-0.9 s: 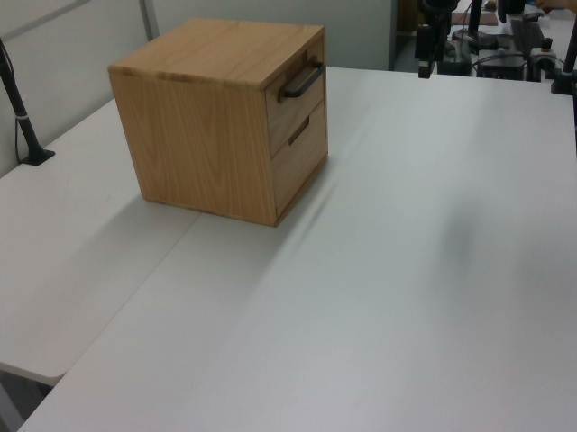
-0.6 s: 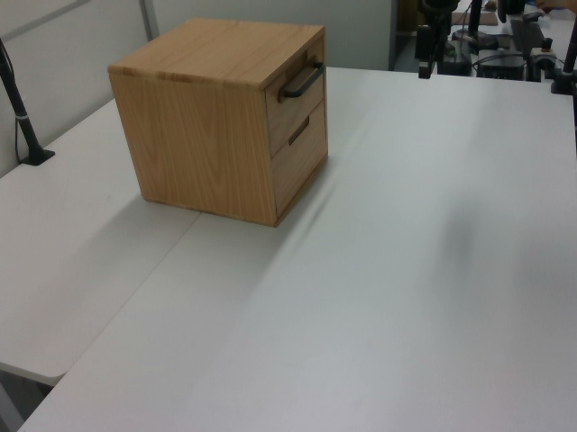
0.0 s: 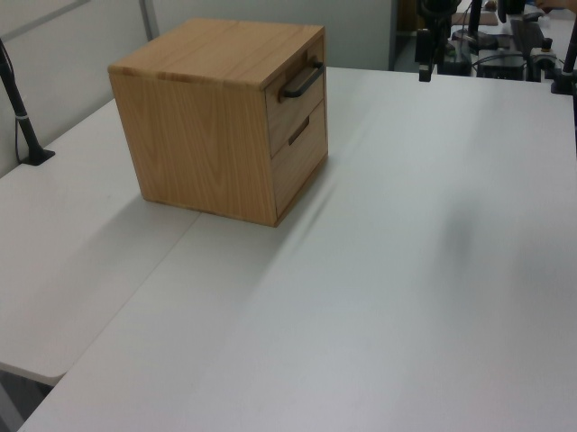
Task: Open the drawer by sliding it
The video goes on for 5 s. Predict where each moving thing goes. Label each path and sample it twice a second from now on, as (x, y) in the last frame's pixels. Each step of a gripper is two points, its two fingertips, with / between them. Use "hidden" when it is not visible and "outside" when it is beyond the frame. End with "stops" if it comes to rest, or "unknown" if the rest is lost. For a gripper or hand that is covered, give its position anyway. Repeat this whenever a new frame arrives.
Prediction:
wooden drawer with black handle: (256, 94) (256, 94) (256, 94) (256, 94) (256, 94) (256, 94) (256, 94) (258, 94) (265, 95) (306, 99) (326, 102)
gripper: (438, 65)/(425, 82) (437, 69)/(416, 86) (435, 68)/(397, 75) (403, 70)/(362, 60) (352, 78)/(319, 56) (319, 85)/(302, 69) (313, 89)/(306, 83) (313, 88)/(308, 83) (321, 89)/(316, 84) (363, 93)/(357, 89) (397, 92)/(389, 86)

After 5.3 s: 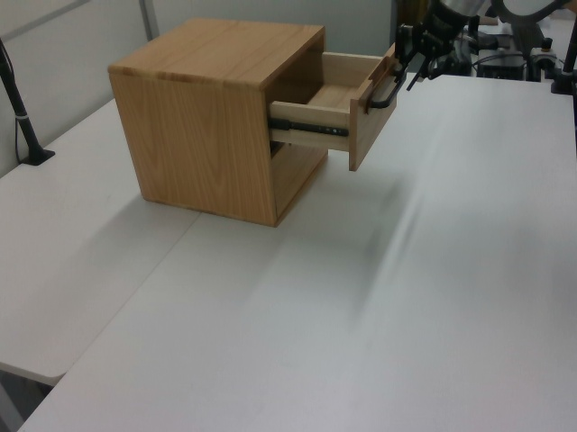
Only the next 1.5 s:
gripper: (408, 89)/(397, 82) (433, 72)/(409, 62) (470, 49)/(428, 49) (484, 55)/(466, 74)

